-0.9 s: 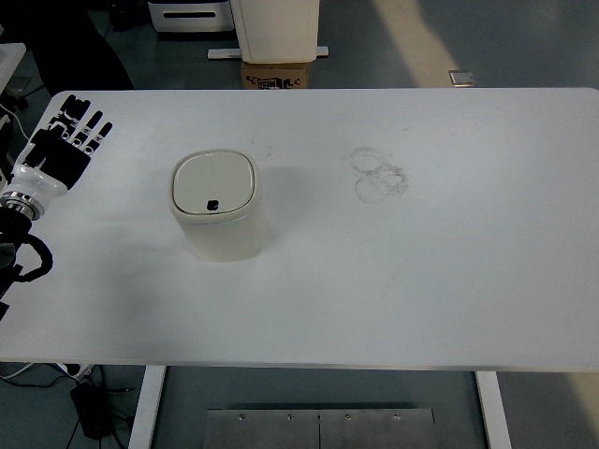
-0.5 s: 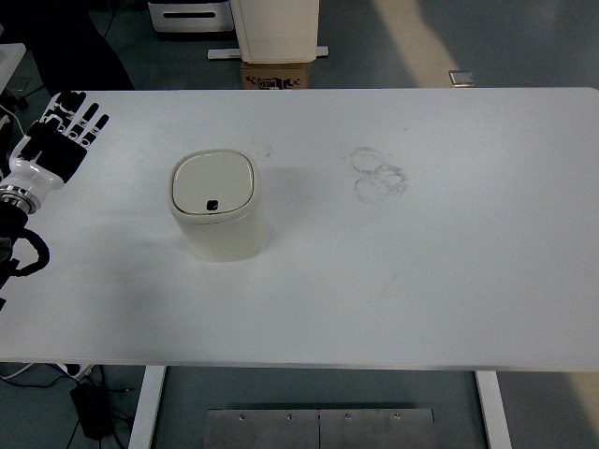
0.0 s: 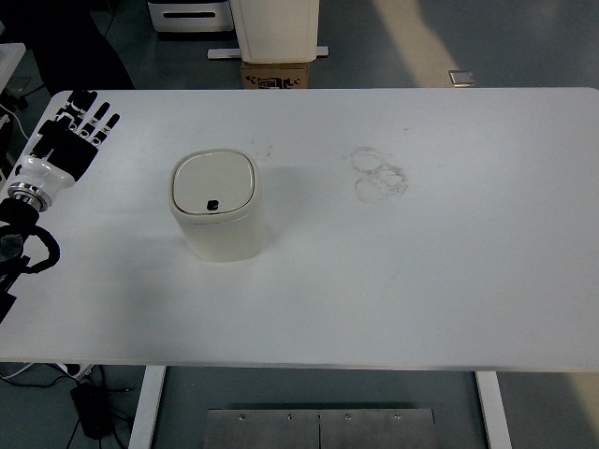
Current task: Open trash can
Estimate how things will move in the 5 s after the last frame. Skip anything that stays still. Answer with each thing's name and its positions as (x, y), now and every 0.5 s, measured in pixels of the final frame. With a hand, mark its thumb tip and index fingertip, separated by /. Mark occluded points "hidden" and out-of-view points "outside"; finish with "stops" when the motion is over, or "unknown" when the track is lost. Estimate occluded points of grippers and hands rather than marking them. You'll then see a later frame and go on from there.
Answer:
black and white robot hand: (74, 110)/(80, 89) (80, 102)/(84, 82) (78, 102)/(82, 82) (69, 83)/(78, 56) (51, 34)/(63, 5) (81, 73)/(99, 30) (111, 113)/(136, 55) (142, 153)/(172, 81) (157, 187)/(202, 114) (164, 218)/(219, 147) (170, 244)/(227, 177)

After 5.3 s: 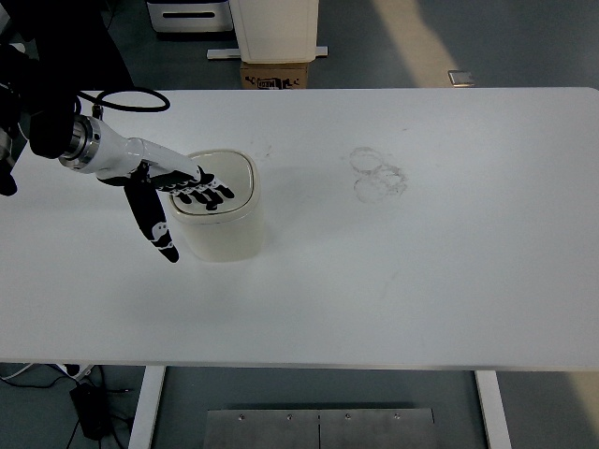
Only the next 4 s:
cream trash can lid: (213, 182) (211, 169) (208, 155) (204, 132) stops
black and white robot hand: (175, 260)/(233, 196) (176, 238)/(233, 172) (178, 202)/(232, 133) (186, 109)/(225, 29) (153, 75)/(167, 24) (82, 14)/(105, 2) (32, 37)/(36, 17) (42, 77)/(47, 51) (61, 93)/(65, 69)

